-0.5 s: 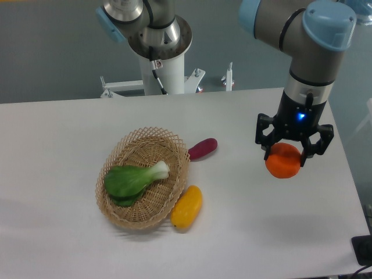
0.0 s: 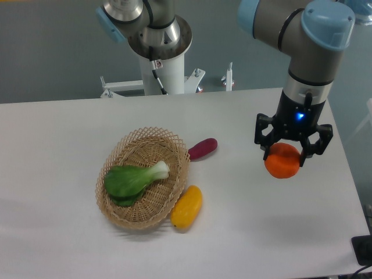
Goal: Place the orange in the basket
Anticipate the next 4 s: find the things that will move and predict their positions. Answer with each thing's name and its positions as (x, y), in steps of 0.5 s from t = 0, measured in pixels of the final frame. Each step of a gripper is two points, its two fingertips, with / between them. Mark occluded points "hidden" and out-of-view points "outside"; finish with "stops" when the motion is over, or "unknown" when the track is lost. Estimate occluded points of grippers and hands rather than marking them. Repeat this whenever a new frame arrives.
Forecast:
orange: (282, 160) (248, 163) (213, 166) (161, 198) (139, 209) stops
gripper: (297, 164)/(269, 159) (278, 172)/(250, 168) (231, 163)/(205, 164) (166, 196)/(142, 196) (152, 210)/(131, 209) (145, 206)/(121, 204) (149, 206)/(116, 204) (156, 207)/(121, 203) (190, 198)/(152, 194)

